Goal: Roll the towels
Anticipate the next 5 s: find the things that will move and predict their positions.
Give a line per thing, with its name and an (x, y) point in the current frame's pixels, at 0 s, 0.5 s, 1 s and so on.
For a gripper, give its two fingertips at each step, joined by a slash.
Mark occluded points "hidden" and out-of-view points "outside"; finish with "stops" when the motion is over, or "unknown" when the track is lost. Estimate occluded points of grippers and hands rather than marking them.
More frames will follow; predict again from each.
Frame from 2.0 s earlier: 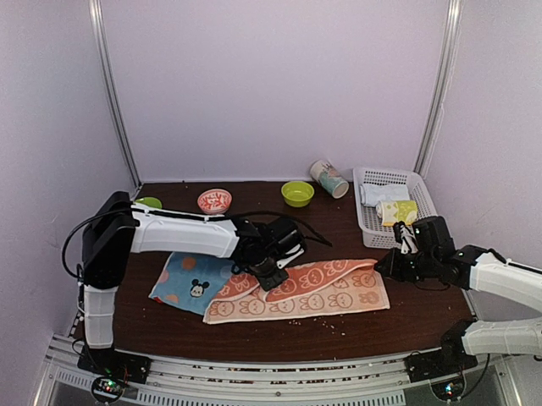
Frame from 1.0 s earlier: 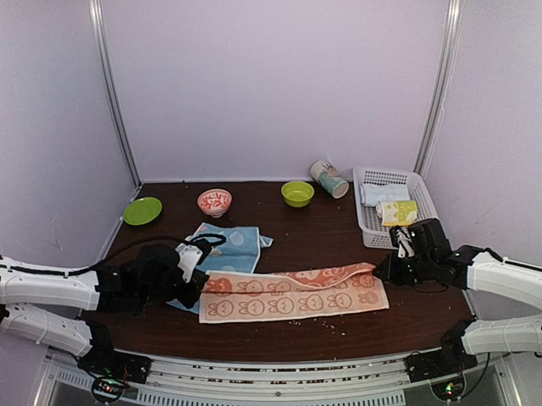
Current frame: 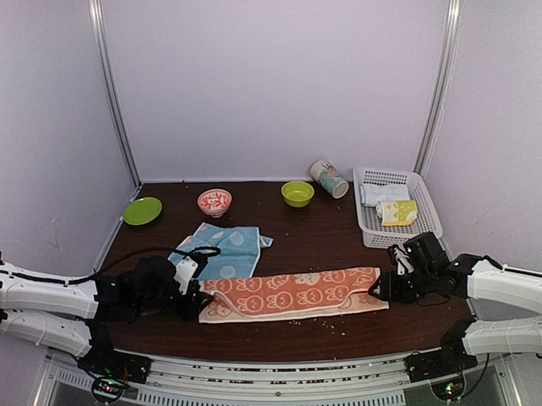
robot's left gripper: (199, 287)/(212, 298) (180, 269)/(208, 277) (191, 293)/(210, 292) (197, 300)/(213, 299) (198, 301)/(213, 299) stops
robot's right gripper: (369, 292)/(382, 294) (373, 280)/(390, 286) (377, 290)/(390, 296) (379, 293)/(385, 296) (383, 294)/(384, 295) (380, 282)/(391, 288) (376, 277)/(384, 282) (374, 278)/(379, 281) (377, 280)/(378, 281) (383, 291)/(384, 291) (381, 309)/(382, 310)

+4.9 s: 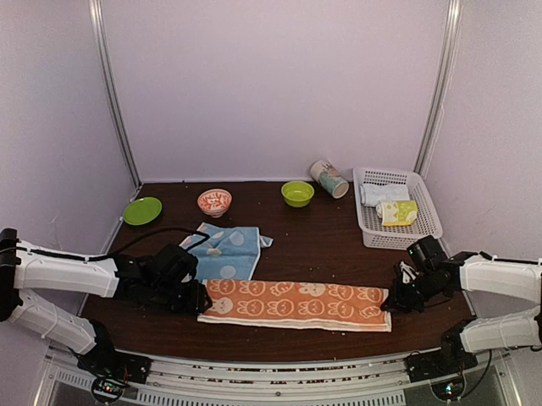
orange rabbit towel: (294, 304) (294, 306) (294, 307) (294, 308) (294, 308) (292, 304) (295, 295) (297, 295) (297, 295) (297, 295) (302, 297)
robot's left gripper: (196, 304)/(211, 303) (202, 306)/(203, 306) (201, 306)/(201, 306) (202, 308)/(202, 308) (211, 266)/(224, 268) (225, 305)/(226, 306) (223, 307)/(223, 307) (224, 298)/(230, 299) (227, 287)/(233, 288) (226, 282)/(231, 283) (225, 282)/(231, 283)
robot's right gripper: (382, 308)/(382, 308) (381, 310)/(384, 311) (380, 305)/(394, 309) (384, 317)/(390, 319) (369, 286)/(382, 290) (351, 289)/(363, 292) (354, 275)/(368, 278) (363, 261)/(381, 267) (381, 285)/(398, 293) (385, 294)/(392, 297) (395, 293)/(395, 293)

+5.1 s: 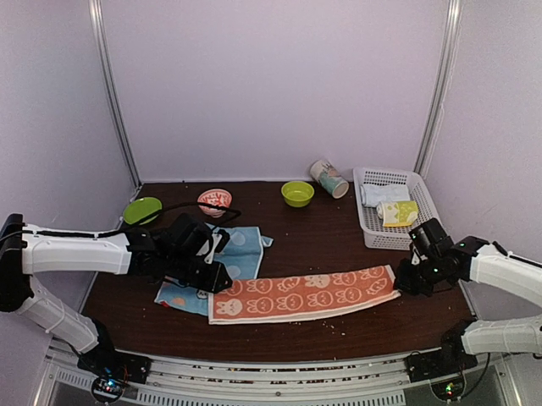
orange rabbit towel: (303, 297) (296, 296) (284, 295) (269, 296) (262, 296) stops
robot's left gripper: (225, 282)/(231, 283) (227, 283)/(232, 285) (217, 283)/(222, 284) (196, 282)/(201, 282) (188, 286)/(193, 286) (185, 289)/(190, 289) (182, 291)/(187, 291) (219, 281)/(225, 282) (230, 293)/(230, 293) (228, 292)/(231, 292) (214, 277)/(221, 278)
robot's right gripper: (395, 286)/(396, 286) (384, 274)/(384, 274) (332, 268)/(333, 268) (264, 271)/(264, 271) (245, 281)/(245, 281) (232, 288)/(233, 288) (212, 296)/(227, 294) (293, 288)/(303, 288) (298, 312)/(305, 312) (288, 283)/(301, 284) (300, 293)/(315, 297)

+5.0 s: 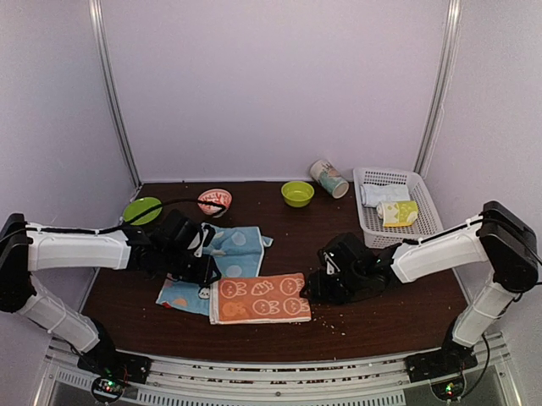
orange rabbit towel: (260, 299) (260, 299) (267, 299) (296, 297) (313, 295) (313, 294) (313, 294) (311, 293) (307, 294) (305, 295) (302, 296)
robot's left gripper: (213, 275)/(220, 276) (196, 273)/(197, 272) (194, 268)/(194, 268) (181, 269)/(181, 269) (182, 278)/(196, 274) (246, 252)/(258, 252) (285, 286)/(289, 287) (285, 292)/(285, 292) stops
robot's right gripper: (300, 294)/(315, 298) (299, 297)/(308, 300) (314, 301)/(314, 301) (349, 298)/(349, 298) (357, 285)/(357, 285) (356, 285)/(356, 285) (355, 283)/(356, 283) (347, 277)/(347, 277) (333, 284)/(334, 284) (319, 290)/(319, 290) (311, 297)/(316, 297)

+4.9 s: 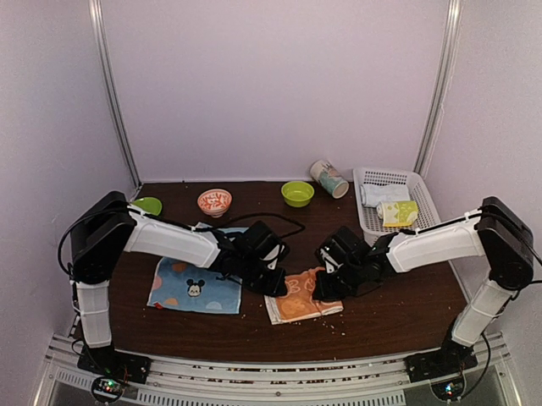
orange rabbit towel: (302, 296) (302, 296) (302, 296) (302, 296) (302, 296) (302, 296) (302, 296) (303, 295) (308, 294) (314, 289) (309, 291)
robot's left gripper: (283, 292)/(286, 293) (293, 268)/(301, 269) (309, 272)/(315, 273) (311, 274)/(315, 274) (311, 273)/(311, 273) (311, 274)/(311, 274) (311, 274)/(311, 274) (311, 276)/(311, 276) (301, 274)/(308, 274) (293, 278)/(299, 278) (292, 285)/(292, 285)
robot's right gripper: (313, 297)/(316, 297) (309, 296)/(317, 296) (309, 296)/(317, 296) (309, 295)/(317, 296) (316, 295)/(327, 294) (320, 309)/(330, 307) (334, 287)/(349, 290) (328, 290)/(334, 294) (339, 287)/(340, 287) (340, 281)/(341, 281) (327, 284)/(328, 284)

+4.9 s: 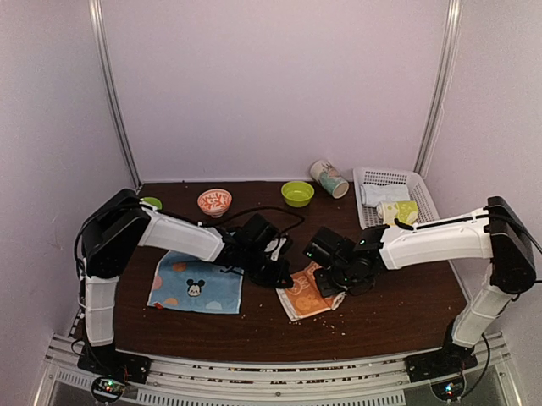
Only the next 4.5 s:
robot's left gripper: (291, 285)/(292, 285) (292, 285)/(293, 285) (290, 286)/(293, 286) (288, 274)/(293, 274) (298, 270)/(304, 270) (300, 276)/(300, 276) (300, 277)/(300, 277) stops
robot's right gripper: (328, 284)/(329, 283) (310, 288)/(316, 287) (301, 300)/(310, 298) (294, 301)/(305, 300) (292, 300)/(304, 299) (291, 301)/(307, 298) (308, 298)/(318, 294) (312, 318)/(320, 314) (309, 281)/(328, 277) (320, 285)/(335, 290)

